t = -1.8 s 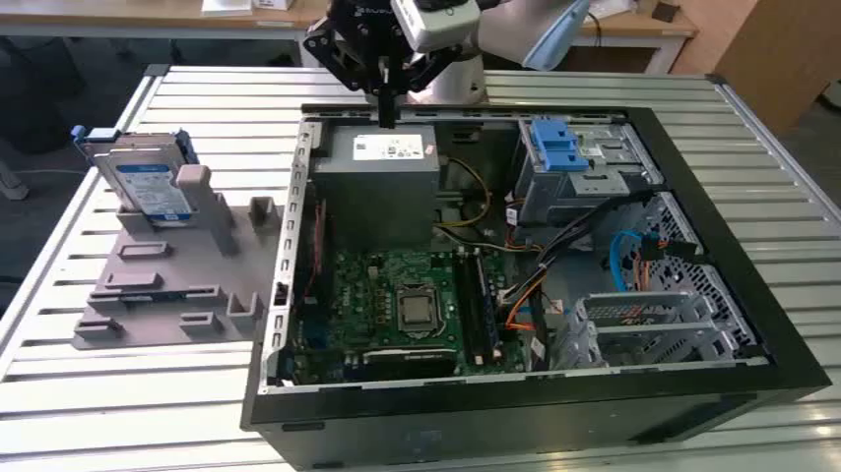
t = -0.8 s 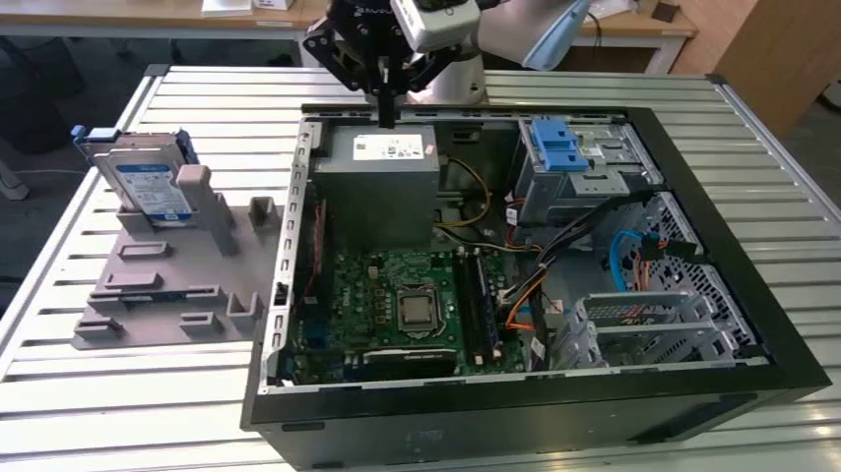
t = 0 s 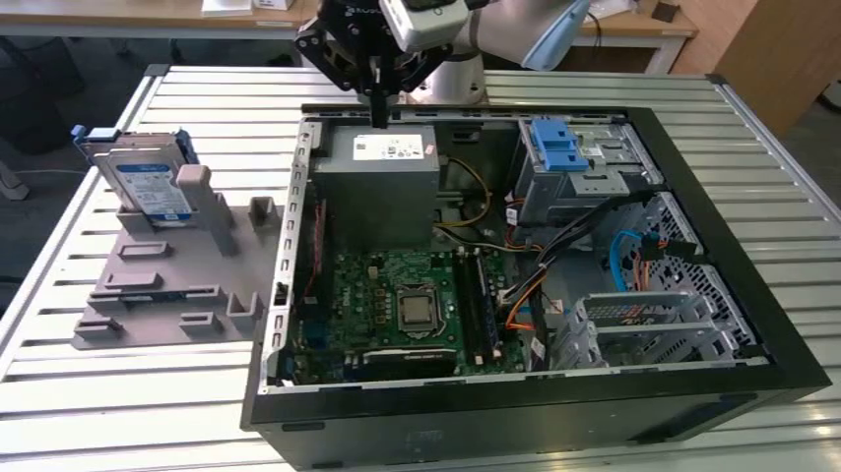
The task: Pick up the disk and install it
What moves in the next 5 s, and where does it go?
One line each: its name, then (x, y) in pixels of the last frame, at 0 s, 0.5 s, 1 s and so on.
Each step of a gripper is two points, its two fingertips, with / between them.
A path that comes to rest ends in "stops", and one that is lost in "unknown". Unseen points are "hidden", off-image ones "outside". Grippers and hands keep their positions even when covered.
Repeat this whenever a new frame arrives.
gripper: (380, 124)/(379, 124) (375, 124)/(374, 124) (371, 124)/(371, 124) (367, 124)/(367, 124) (363, 124)/(363, 124) (361, 124)/(360, 124) (358, 124)/(357, 124) (355, 125)/(354, 125) (352, 125)/(352, 125) (349, 125)/(348, 125) (344, 125)/(344, 125)

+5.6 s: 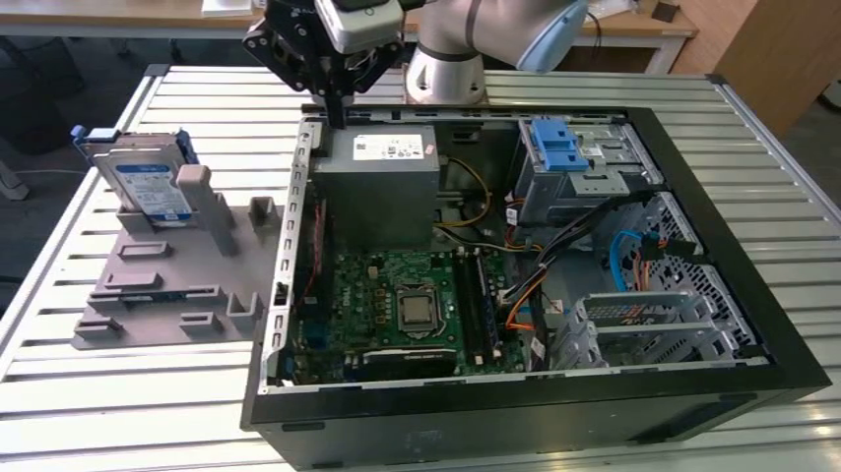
gripper: (338, 124)/(338, 124) (334, 124)/(334, 124) (329, 122)/(328, 122) (322, 119)/(322, 119) (316, 117)/(315, 117) (309, 116)/(308, 116) (303, 115)/(302, 115) (296, 115)/(295, 115) (288, 114)/(288, 114) (281, 114)/(281, 114) (275, 114)/(274, 114)

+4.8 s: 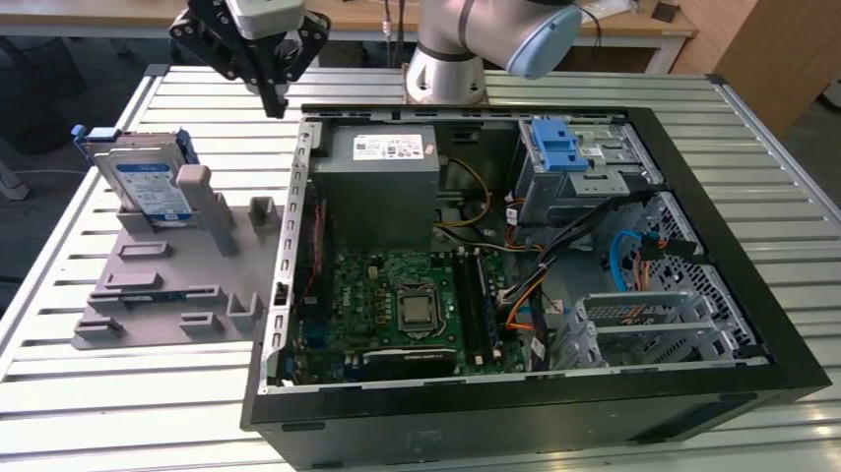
gripper: (277, 114)/(277, 114) (271, 114)/(270, 114) (265, 113)/(264, 113) (260, 114)/(259, 114) (253, 113)/(253, 113) (246, 113)/(245, 113) (236, 113)/(235, 113) (225, 113)/(225, 113) (215, 113)/(214, 113) (206, 114)/(206, 114) (197, 114)/(197, 114)

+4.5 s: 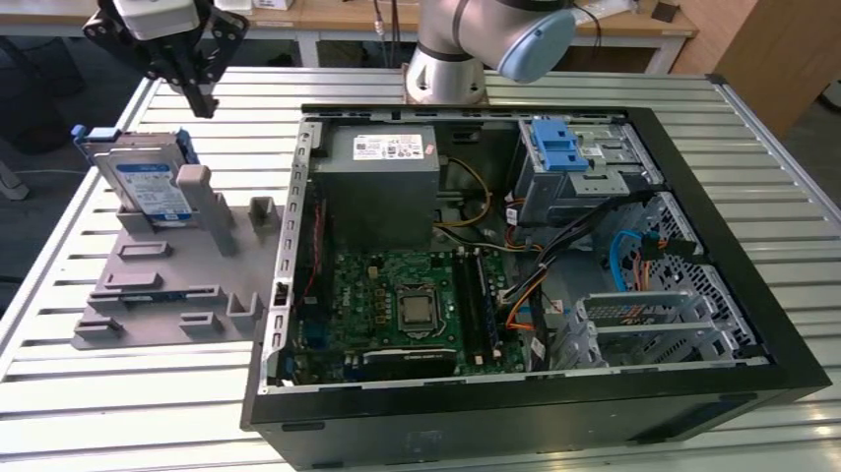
gripper: (206, 114)/(206, 114) (197, 114)/(197, 114) (189, 114)/(188, 114) (187, 115)/(186, 115) (182, 114)/(181, 114) (173, 112)/(173, 112) (165, 111)/(164, 111) (158, 111)/(158, 111) (152, 110)/(151, 110) (145, 110)/(145, 110) (137, 109)/(137, 109)

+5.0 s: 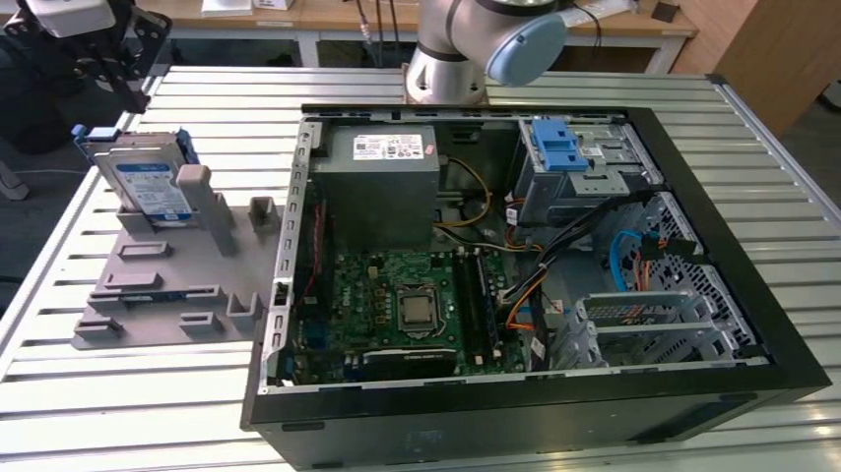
gripper: (137, 109)/(137, 109) (125, 109)/(124, 109) (114, 109)/(114, 109) (105, 110)/(104, 110) (95, 110)/(95, 110) (89, 111)/(88, 111) stops

